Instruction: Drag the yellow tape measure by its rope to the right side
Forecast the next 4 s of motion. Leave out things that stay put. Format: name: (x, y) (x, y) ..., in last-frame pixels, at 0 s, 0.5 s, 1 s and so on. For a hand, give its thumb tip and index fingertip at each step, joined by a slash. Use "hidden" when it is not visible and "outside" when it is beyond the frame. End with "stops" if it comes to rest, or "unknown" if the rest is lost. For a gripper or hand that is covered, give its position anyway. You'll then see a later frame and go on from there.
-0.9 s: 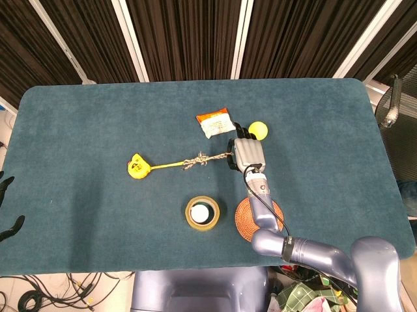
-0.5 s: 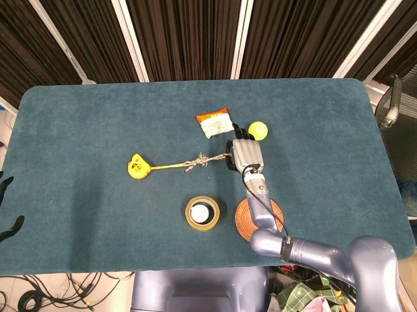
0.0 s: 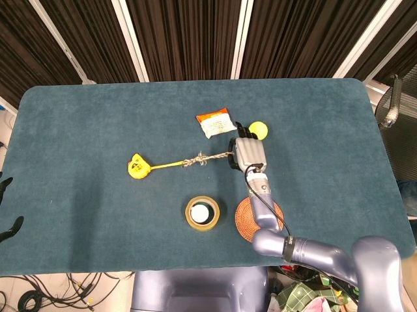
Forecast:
yellow tape measure: (138, 167) (144, 170) (168, 177) (200, 182) (237, 182) (264, 180) (272, 179) stops
knotted beige rope: (205, 159) (213, 159) (237, 158) (266, 156) (302, 148) (327, 142) (328, 142) (310, 162) (298, 173)
right robot hand: (231, 154)/(231, 151) (238, 155)/(239, 152) (262, 152)/(263, 148) (293, 146)/(294, 143) (328, 137)/(330, 133) (354, 129)/(356, 126) (347, 135)/(349, 127) (306, 168)/(313, 133) (310, 190)/(321, 145)

